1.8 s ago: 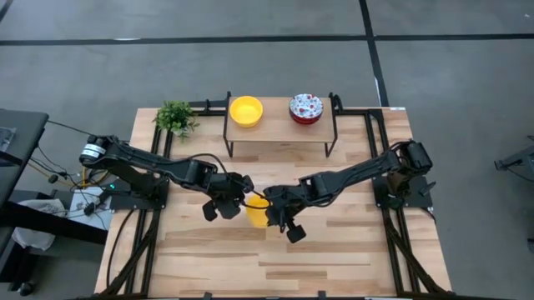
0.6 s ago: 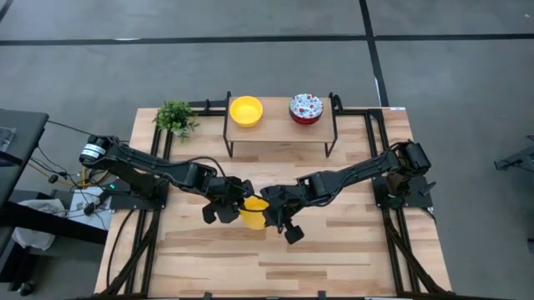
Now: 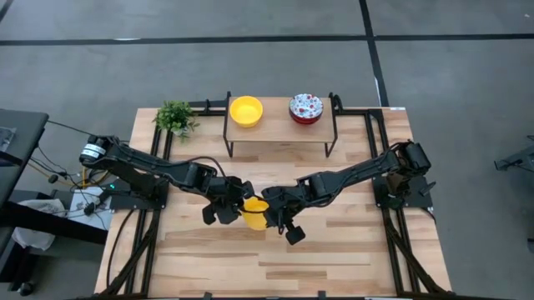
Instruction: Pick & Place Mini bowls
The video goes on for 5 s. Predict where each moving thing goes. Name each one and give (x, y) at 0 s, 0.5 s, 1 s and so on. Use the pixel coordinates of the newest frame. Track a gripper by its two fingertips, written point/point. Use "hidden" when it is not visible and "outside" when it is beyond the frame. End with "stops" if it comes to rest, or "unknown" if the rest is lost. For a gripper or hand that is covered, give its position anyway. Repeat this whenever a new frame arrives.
yellow mini bowl: (256, 213) (256, 213) (256, 213) (256, 213) (256, 213) (255, 213) (255, 210) (254, 207) (253, 204) (254, 202) (252, 189)
robot's left gripper: (245, 213)/(241, 215) (245, 213)/(242, 215) (246, 213)/(242, 215) (246, 213)/(242, 215) (246, 213)/(243, 215) (244, 214)/(243, 215) (245, 214)/(244, 214) (243, 213)/(243, 213) (240, 212)/(240, 212) (240, 211)/(240, 211) (242, 200)/(242, 200)
robot's right gripper: (267, 226)/(267, 226) (266, 227)/(266, 227) (266, 227)/(266, 227) (266, 227)/(266, 227) (267, 227)/(267, 227) (267, 227)/(267, 227) (265, 223)/(264, 221) (262, 223)/(260, 219) (262, 222)/(260, 218) (266, 215)/(265, 211) (289, 198)/(289, 193)

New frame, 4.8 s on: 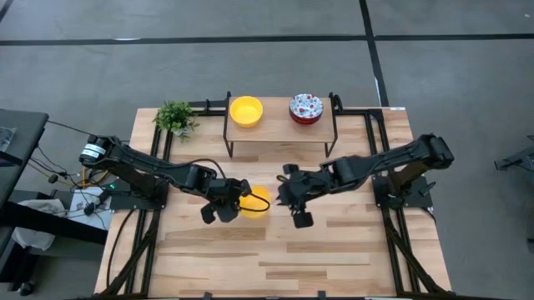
yellow mini bowl: (254, 202) (249, 170) (244, 139) (241, 112) (242, 105) (244, 100) (245, 102) (245, 103) (245, 106) stops
robot's left gripper: (240, 210)/(240, 210) (242, 192)/(242, 192) (236, 159)/(236, 160) (238, 128)/(238, 128) (240, 119)/(239, 120) (239, 116)/(239, 117) (240, 119)/(240, 119) (241, 119)/(241, 119) (239, 124)/(239, 124) (241, 121)/(241, 123) (240, 117)/(239, 122)
robot's right gripper: (277, 206)/(276, 201) (300, 198)/(300, 194) (294, 199)/(294, 196) (297, 205)/(298, 201) (300, 192)/(301, 189) stops

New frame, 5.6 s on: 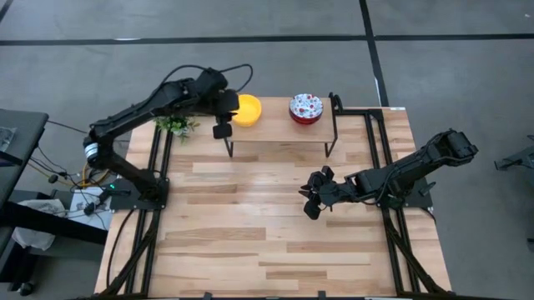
robot's left gripper: (236, 109)/(236, 115) (231, 122)/(231, 127) (209, 130)/(210, 135) (209, 148)/(210, 152) (210, 153)/(210, 156) (207, 154)/(207, 158) (211, 161)/(211, 165) (212, 162)/(212, 166) (213, 177)/(211, 181) stops
robot's right gripper: (299, 191)/(301, 188) (299, 191)/(301, 188) (291, 195)/(292, 192) (311, 179)/(311, 176) (343, 179)/(342, 175) (354, 182)/(353, 178) (344, 198)/(343, 194) stops

